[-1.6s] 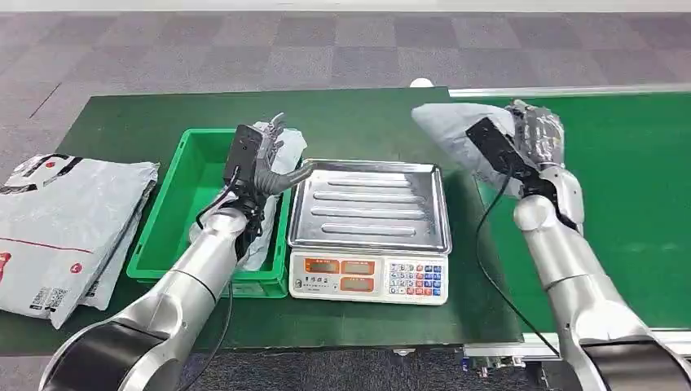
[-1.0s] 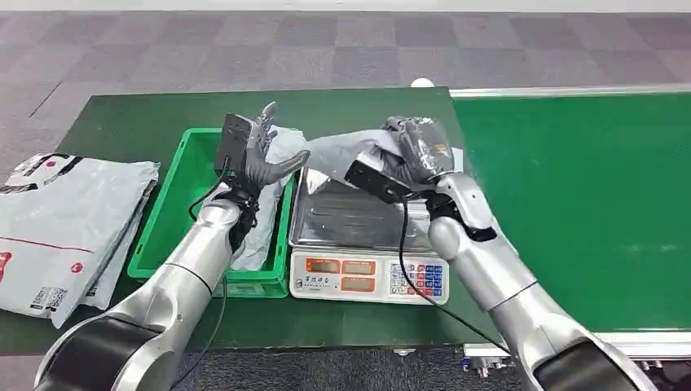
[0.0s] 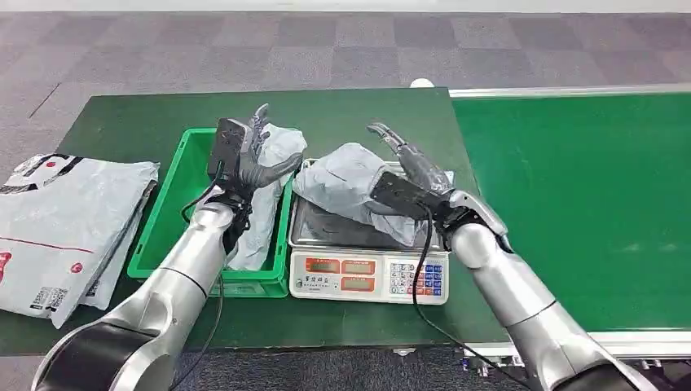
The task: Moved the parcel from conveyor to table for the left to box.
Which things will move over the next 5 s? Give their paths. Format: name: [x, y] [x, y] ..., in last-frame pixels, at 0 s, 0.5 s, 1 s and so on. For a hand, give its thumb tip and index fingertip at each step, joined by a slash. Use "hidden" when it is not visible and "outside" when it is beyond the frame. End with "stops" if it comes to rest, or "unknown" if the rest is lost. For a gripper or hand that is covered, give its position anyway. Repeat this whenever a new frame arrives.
crumpled grey mailer parcel with red logo: [369, 194] [373, 199] [378, 204] [380, 207] [380, 207] [381, 207] [382, 205] [382, 204] [383, 208] [384, 210] [397, 174]
left robot hand: [300, 156]/[267, 105] [313, 157]/[281, 103] [325, 159]/[296, 101] [345, 171]/[328, 107] [368, 205]/[388, 150] [380, 222]/[407, 170] [383, 228]/[404, 173] [386, 237]/[415, 199] [397, 239]/[424, 215] [403, 229]/[422, 208] [414, 191]/[428, 163]
right robot hand: [373, 203]/[369, 126] [400, 181]/[415, 113] [427, 160]/[460, 101] [446, 152]/[489, 99] [448, 153]/[489, 104] [451, 158]/[491, 111] [454, 163]/[495, 116] [455, 158]/[498, 108] [456, 156]/[501, 106] [459, 159]/[505, 110] [463, 164]/[508, 115]

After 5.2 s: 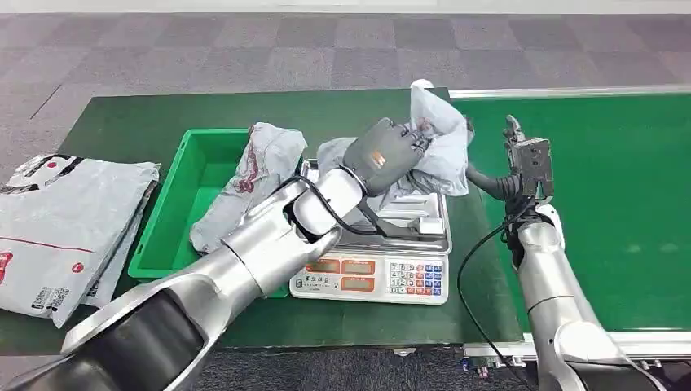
crumpled grey mailer parcel with red logo: [401, 154] [316, 117] [294, 122] [261, 151] [244, 171] [239, 181] stops
narrow wrinkled grey mailer parcel: [249, 194] [249, 194] [240, 199] [232, 205] [228, 208] [227, 208] stops
left robot hand: [416, 173]/[429, 140] [333, 127]/[337, 95] [309, 121]/[313, 90] [279, 134]/[281, 104] [267, 152]/[269, 125] [271, 159]/[274, 128] [283, 160]/[291, 130] [294, 150]/[297, 119] [312, 132]/[310, 102] [340, 136]/[327, 100] [367, 167]/[340, 114]
right robot hand: [464, 166]/[510, 117] [464, 167]/[507, 121] [464, 173]/[506, 125] [482, 180]/[526, 136] [486, 180]/[532, 136] [485, 183]/[531, 138] [480, 190]/[523, 144] [469, 194]/[509, 146] [446, 186]/[486, 136] [420, 174]/[460, 122] [407, 171]/[447, 121]

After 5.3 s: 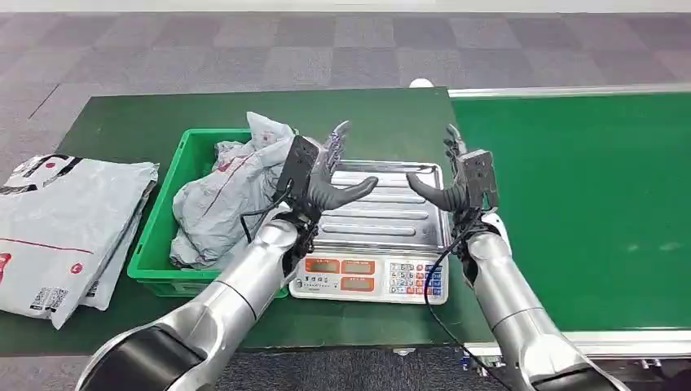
left robot hand: [376, 179]/[349, 123] [374, 181]/[347, 129] [370, 181]/[342, 130] [365, 185]/[339, 133] stops
right robot hand: [409, 175]/[449, 125] [411, 178]/[453, 127] [413, 184]/[453, 133] [415, 184]/[452, 136] [415, 183]/[453, 134] [414, 183]/[453, 135] [413, 183]/[452, 135] [413, 184]/[451, 137] [411, 189]/[448, 141] stops

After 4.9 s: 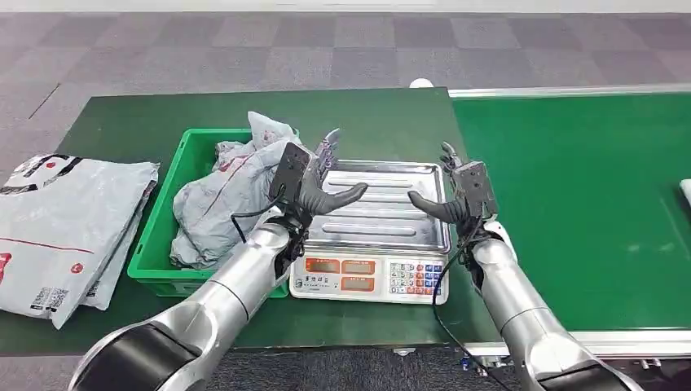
folded white mailer parcel with red logo: [688, 192] [687, 200] [685, 206] [684, 213] [683, 221] [681, 227] [680, 233] [679, 239] [677, 245] stops
left robot hand: [366, 186]/[339, 130] [366, 186]/[339, 130] [366, 186]/[340, 130] [366, 186]/[340, 130] [368, 186]/[339, 130] [366, 185]/[336, 129] [361, 184]/[331, 129] [357, 183]/[326, 129] stops
right robot hand: [409, 192]/[445, 143] [409, 189]/[444, 139] [409, 188]/[444, 138] [411, 187]/[446, 137] [421, 185]/[458, 137] [450, 195]/[492, 150] [493, 211]/[540, 171] [536, 228]/[588, 191] [575, 247]/[626, 214] [605, 258]/[645, 230] [615, 265]/[648, 239]

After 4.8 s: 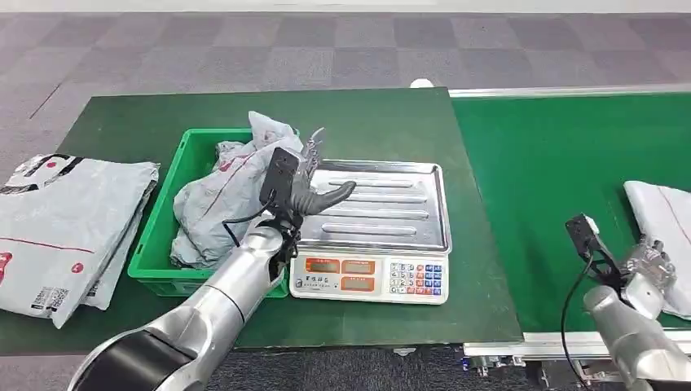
folded white mailer parcel with red logo: [674, 248] [671, 249] [667, 250] [663, 251] [659, 251] [653, 251] [649, 251] [644, 253] [640, 254] stops
left robot hand: [354, 184]/[323, 129] [352, 184]/[321, 129] [351, 184]/[320, 129] [350, 185]/[319, 131] [345, 186]/[313, 132] [339, 188]/[307, 136] [338, 190]/[306, 138] [338, 192]/[306, 140] stops
right robot hand: [613, 265]/[648, 239] [617, 265]/[649, 240] [621, 265]/[652, 241] [626, 265]/[659, 241] [622, 261]/[653, 236] [617, 259]/[645, 233] [616, 263]/[644, 238] [614, 273]/[642, 250] [610, 282]/[635, 264] [611, 286]/[635, 270] [612, 286]/[637, 272]

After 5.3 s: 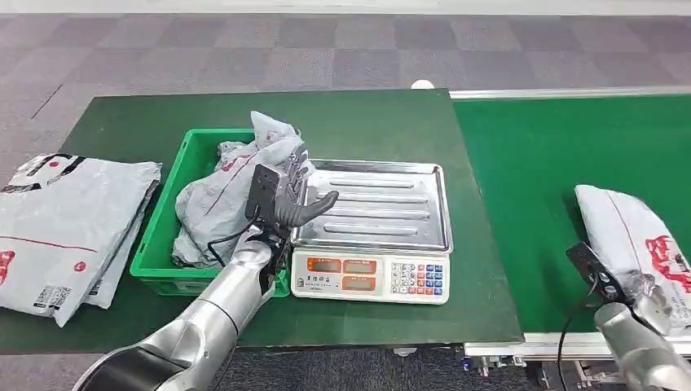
folded white mailer parcel with red logo: [637, 257] [629, 257] [618, 258] [587, 247] [580, 238] [569, 204] [512, 169] [457, 160] [403, 192] [381, 199] [380, 192]
right robot hand: [612, 286]/[637, 272] [611, 285]/[634, 270] [591, 277]/[612, 263] [564, 263]/[579, 247] [561, 254]/[576, 238] [558, 227]/[574, 210] [507, 201]/[521, 180] [458, 202]/[466, 176] [412, 243]/[408, 212] [400, 247]/[398, 203] [409, 227]/[418, 163]

